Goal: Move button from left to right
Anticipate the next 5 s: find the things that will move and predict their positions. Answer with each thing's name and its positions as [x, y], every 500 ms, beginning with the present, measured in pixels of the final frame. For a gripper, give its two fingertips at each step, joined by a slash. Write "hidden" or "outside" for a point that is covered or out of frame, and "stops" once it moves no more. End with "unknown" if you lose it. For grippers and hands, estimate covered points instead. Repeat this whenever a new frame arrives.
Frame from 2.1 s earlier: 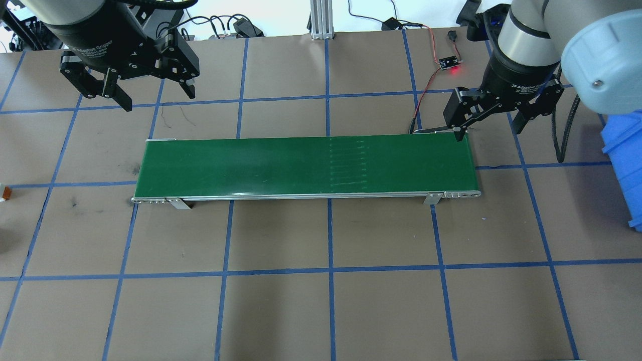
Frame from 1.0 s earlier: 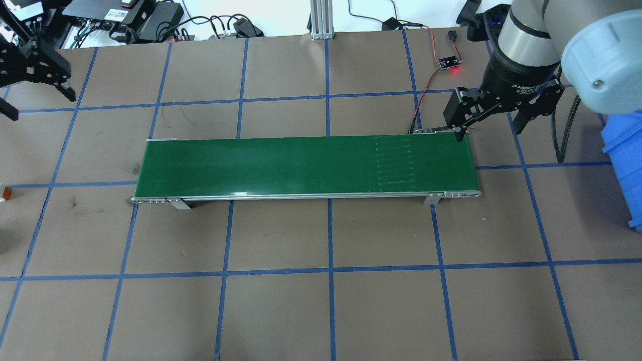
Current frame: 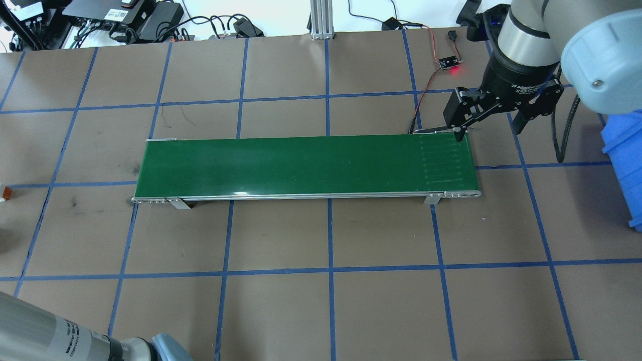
green push button with white body: [2, 193] [2, 193] [2, 193] [2, 193] [2, 193] [2, 193] [1, 191] hidden [19, 134] [104, 136] [159, 144]
left gripper: outside outside [0, 205]/[2, 180] [0, 206]/[5, 186] [0, 203]/[6, 188] [0, 201]/[6, 188] outside outside [21, 147]/[37, 136] [107, 151]/[122, 138] [160, 157]/[171, 142]

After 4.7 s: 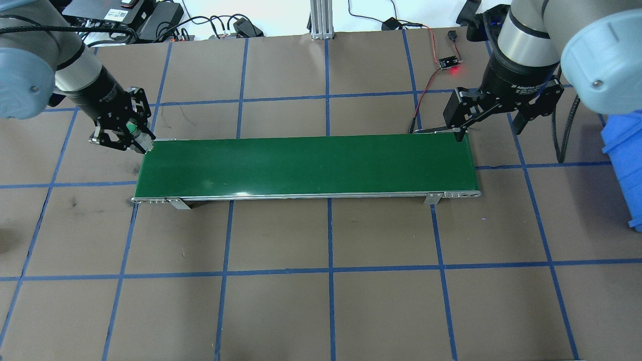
green push button with white body: [140, 137] [173, 150] [186, 159] [194, 160] [195, 160] [219, 161] [241, 161] [263, 161] [280, 160] [304, 159] [331, 158]
left gripper: [142, 152]/[154, 138] [174, 161]/[184, 146] [189, 170]/[197, 155] [196, 170]/[202, 155] [195, 171]/[202, 154] [183, 181]/[197, 147] [148, 164]/[184, 139] [122, 106]/[174, 90] [116, 82]/[178, 70] [121, 77]/[186, 69] [121, 76]/[188, 69]
right gripper: [459, 140]/[517, 133] [459, 140]/[517, 133] [459, 140]/[517, 133] [459, 140]/[517, 133] [459, 140]/[517, 133] [459, 140]/[517, 133] [450, 144]/[504, 138] [437, 150]/[484, 145] [433, 150]/[478, 145] [431, 148]/[476, 142] [426, 145]/[470, 140]

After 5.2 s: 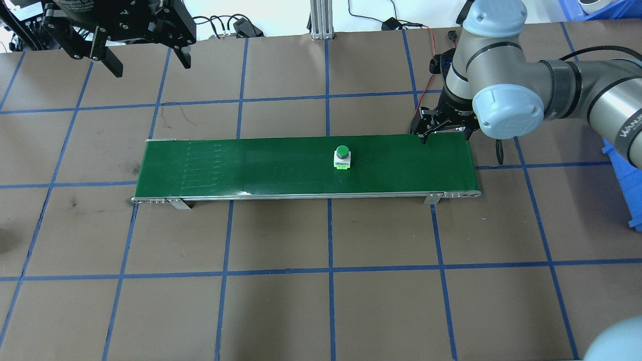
green push button with white body: [342, 157] [367, 157] [387, 157] [399, 156] [432, 154] [441, 139] [464, 122] [581, 117] [640, 126] hidden hidden
left gripper: [119, 76]/[188, 68] [115, 78]/[186, 69] [115, 83]/[185, 74] [115, 86]/[185, 77] [117, 88]/[188, 80] [118, 89]/[189, 80] [118, 89]/[189, 80] [120, 91]/[190, 82] stops
right gripper: [423, 143]/[467, 138] [395, 136]/[436, 146] [395, 139]/[435, 149] [396, 142]/[435, 152] [418, 158]/[442, 161] [430, 142]/[451, 143] [454, 125]/[473, 125] [573, 117]/[587, 124] outside outside outside

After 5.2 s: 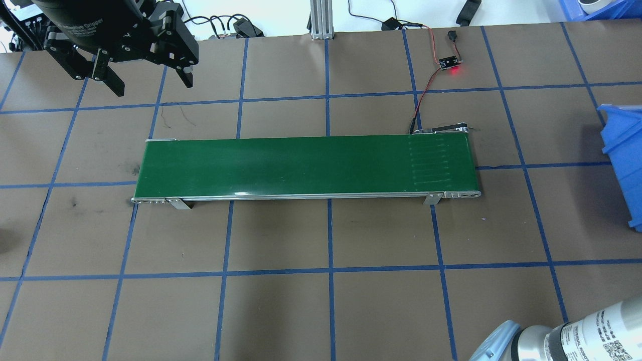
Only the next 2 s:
right gripper: outside outside outside [593, 123]/[629, 115] [504, 120]/[562, 108]

